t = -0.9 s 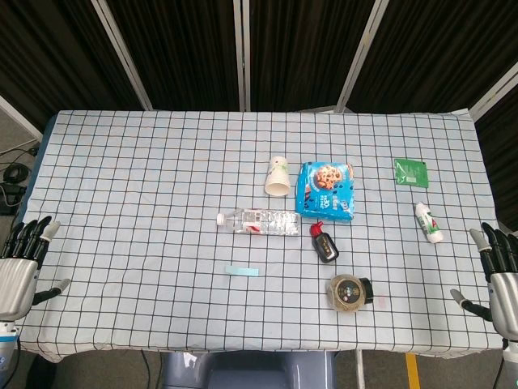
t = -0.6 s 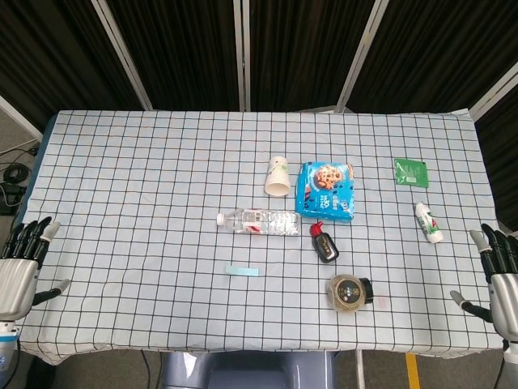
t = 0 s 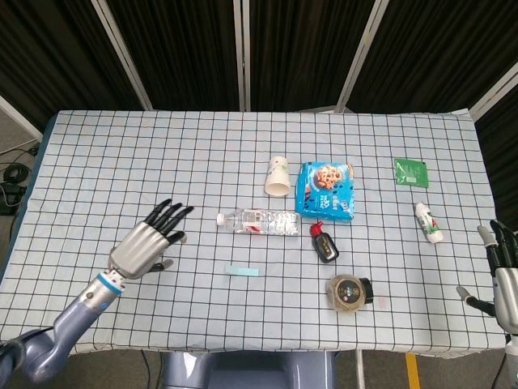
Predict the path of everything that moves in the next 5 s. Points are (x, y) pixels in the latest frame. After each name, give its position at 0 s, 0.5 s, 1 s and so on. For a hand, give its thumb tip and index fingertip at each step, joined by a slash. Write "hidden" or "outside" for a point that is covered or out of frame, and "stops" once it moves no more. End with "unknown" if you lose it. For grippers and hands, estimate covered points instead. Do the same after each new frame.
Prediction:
light blue paper strip half: (234, 271) (234, 271) (234, 271) (234, 271) (235, 272) (238, 265) (251, 237) (273, 213) (289, 205) (292, 203) (293, 203)
light blue paper strip half: (250, 272) (250, 272) (250, 272) (250, 272) (250, 273) (249, 268) (257, 247) (284, 219) (300, 206) stops
left robot hand: (172, 261)/(185, 240) (216, 266)/(227, 259) (226, 273)/(236, 268) (228, 273)/(236, 269) (230, 273)/(236, 270) (235, 265)/(239, 263) (249, 237)/(252, 235) (272, 214)/(275, 211) (286, 202)/(289, 200) (289, 201)/(291, 198) (290, 201)/(293, 198)
right robot hand: (458, 288)/(479, 227) (468, 286)/(491, 225) (472, 284)/(497, 224) (473, 284)/(498, 224) (473, 284)/(499, 224) (463, 283)/(487, 222) (417, 272)/(428, 217) (351, 254)/(348, 208) (305, 236)/(309, 200) (297, 222)/(302, 196) (297, 218)/(303, 196)

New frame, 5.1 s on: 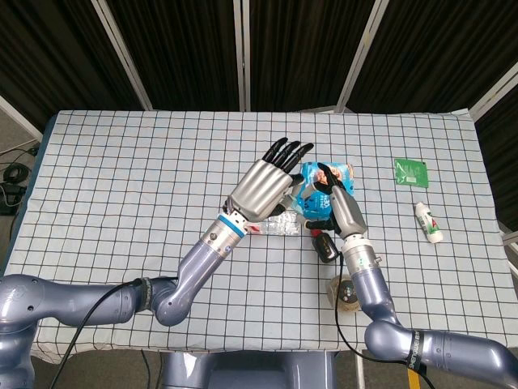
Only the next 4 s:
light blue paper strip half: (294, 203) (295, 202) (295, 199) (297, 202) (297, 203) (297, 203) (299, 196) (241, 213) (197, 227)
light blue paper strip half: (303, 207) (303, 206) (303, 205) (305, 204) (306, 205) (306, 205) (312, 215) (324, 228) (328, 231)
left robot hand: (291, 201)/(293, 198) (291, 200)/(294, 197) (293, 197)/(295, 194) (295, 199)/(298, 196) (296, 201)/(299, 198) (296, 201)/(299, 198) (295, 190)/(297, 187) (239, 208)/(241, 205) (190, 228)/(200, 195)
right robot hand: (297, 217)/(303, 196) (299, 215)/(303, 200) (301, 211)/(304, 200) (303, 210)/(305, 200) (305, 207)/(308, 202) (304, 208)/(308, 203) (316, 220)/(319, 215) (328, 231)/(330, 227) (337, 247)/(337, 216)

